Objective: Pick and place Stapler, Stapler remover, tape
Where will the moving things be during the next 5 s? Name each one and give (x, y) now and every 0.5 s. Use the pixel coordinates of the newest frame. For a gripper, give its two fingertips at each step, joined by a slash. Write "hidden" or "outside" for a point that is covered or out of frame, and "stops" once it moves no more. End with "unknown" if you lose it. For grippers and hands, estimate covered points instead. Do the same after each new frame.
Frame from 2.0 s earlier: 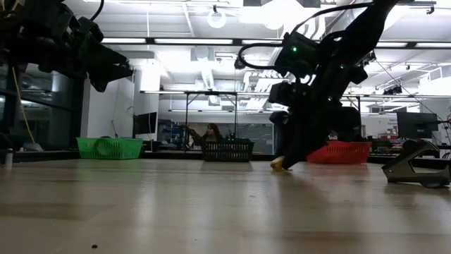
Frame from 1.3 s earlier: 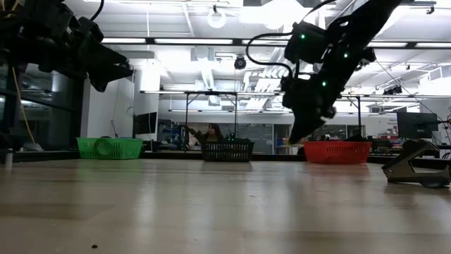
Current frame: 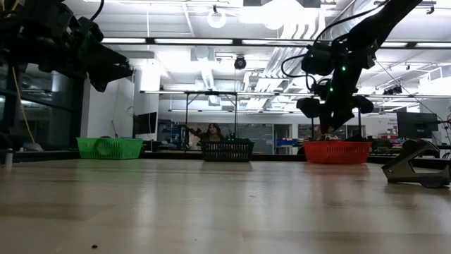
black and metal staple remover: (415, 165) (415, 165) (415, 165) (415, 165) (415, 165) (415, 165) (415, 165) (421, 166) (434, 165) (390, 154) (281, 124)
robot's right gripper: (322, 134)/(328, 133) (320, 135)/(332, 134) (317, 125)/(330, 131) (317, 111)/(330, 121) (315, 90)/(323, 105) (336, 105)/(344, 108) (380, 136)/(388, 135) (407, 175)/(418, 171) (445, 175)/(447, 173) (411, 163)/(412, 162) (251, 121)/(255, 123)

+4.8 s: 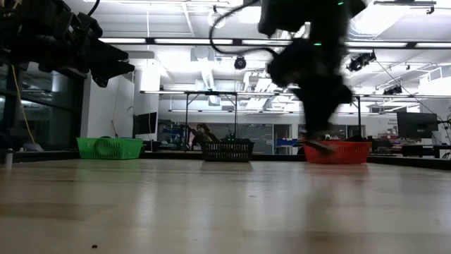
black and metal staple remover: (317, 143) (226, 96) (237, 122) (237, 135) hidden hidden hidden hidden hidden hidden hidden
robot's left gripper: (134, 68)/(129, 57) (134, 68)/(129, 57) (133, 69)/(127, 57) (133, 71)/(127, 58) (132, 73)/(126, 61) (134, 72)/(130, 62) (138, 60)/(136, 52) (135, 69)/(130, 58) (128, 83)/(122, 71) (119, 70)/(107, 55) (117, 70)/(107, 57)
robot's right gripper: (315, 143)/(318, 143) (220, 89)/(223, 90) (232, 118)/(235, 119) (232, 124)/(238, 126) (225, 98)/(232, 105) (268, 66)/(270, 76) (323, 52)/(319, 65) (338, 45)/(333, 58) (338, 54)/(336, 65) (338, 55)/(335, 66) (337, 58)/(335, 69)

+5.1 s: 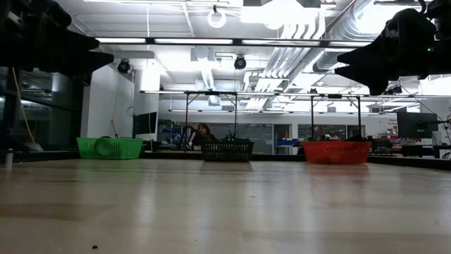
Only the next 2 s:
robot's left gripper: (114, 66)/(102, 54) (108, 63)/(90, 50) stops

